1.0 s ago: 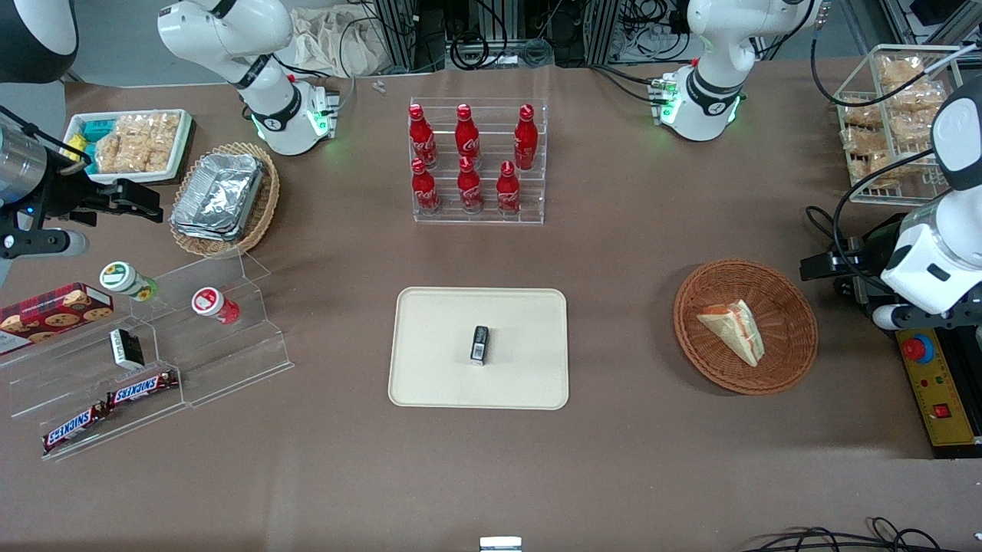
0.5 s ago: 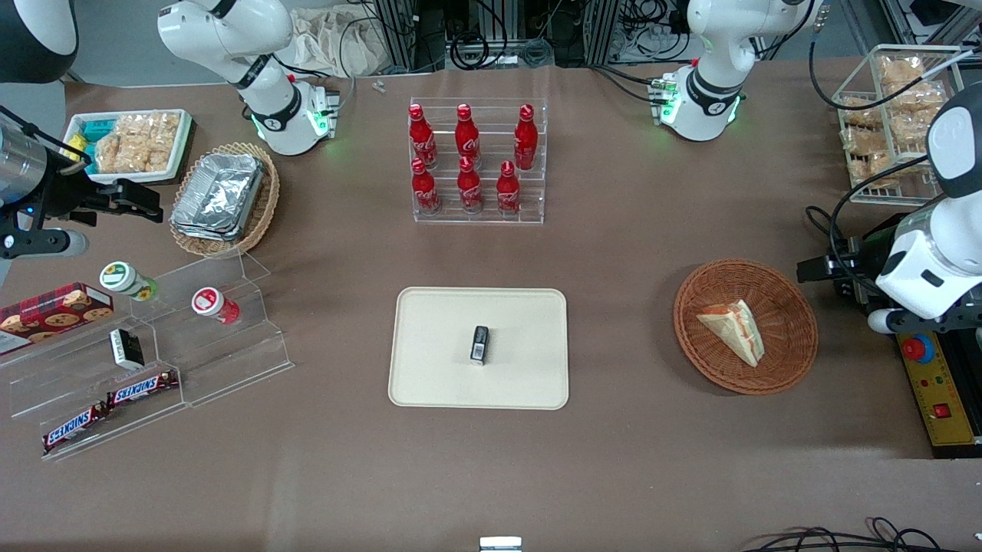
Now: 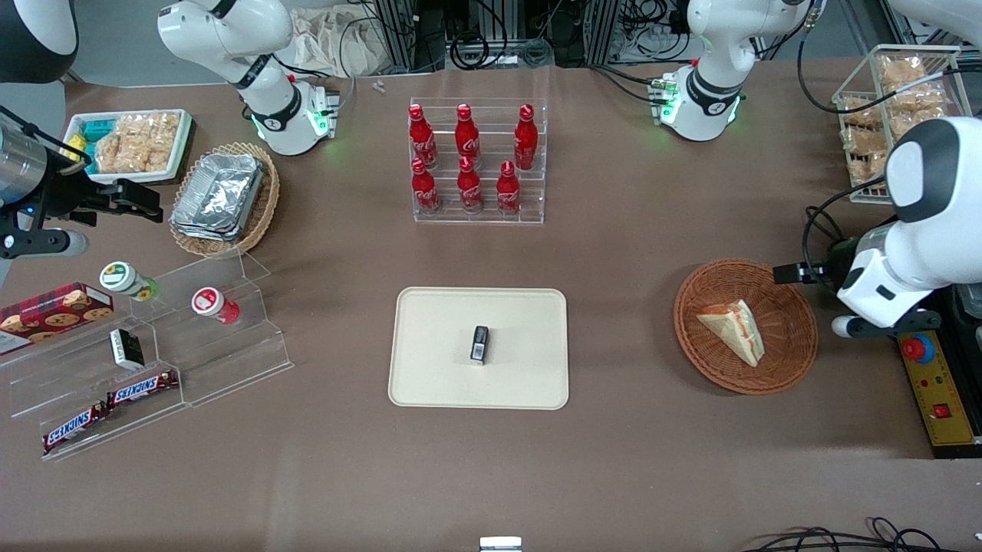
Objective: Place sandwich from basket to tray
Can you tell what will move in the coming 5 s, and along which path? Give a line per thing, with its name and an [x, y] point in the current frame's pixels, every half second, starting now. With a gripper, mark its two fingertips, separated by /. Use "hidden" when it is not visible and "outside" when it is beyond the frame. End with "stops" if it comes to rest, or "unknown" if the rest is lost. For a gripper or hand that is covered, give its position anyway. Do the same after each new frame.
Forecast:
wrapped triangular sandwich: [735, 330] [735, 330] [735, 330] [735, 330] [735, 330] [735, 330] [734, 328] [733, 317] [736, 298] [676, 291] [620, 301]
gripper: [776, 284]/[826, 278] [753, 300]/[796, 286] [749, 332]/[780, 305] [742, 341]/[769, 313] [732, 334]/[758, 306] [729, 335]/[754, 308] [733, 330]/[745, 316] [736, 312]/[740, 308] [750, 291]/[755, 287] [692, 270]/[699, 267] [600, 287]/[607, 286]

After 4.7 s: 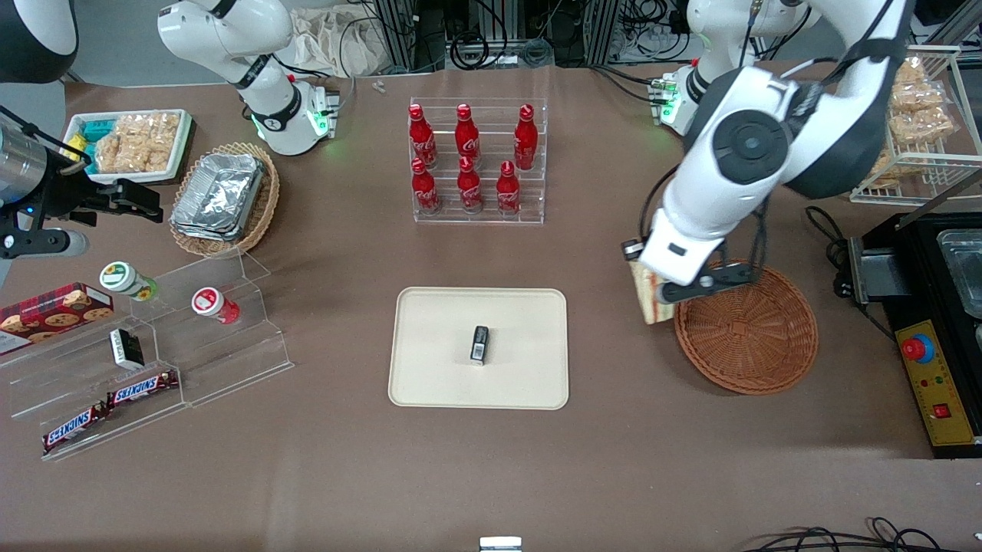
wrapped triangular sandwich: [652, 288] [600, 308] [548, 328] [542, 330] stops
gripper: [653, 267]/[660, 265] [578, 301]/[585, 301] [548, 315]/[554, 315] [539, 319]/[545, 319] [532, 323]/[559, 323] [561, 325]/[606, 321] [612, 293]/[664, 285] [706, 270]/[763, 263] [752, 254]/[811, 244] [773, 257]/[831, 245] [811, 259]/[870, 247]

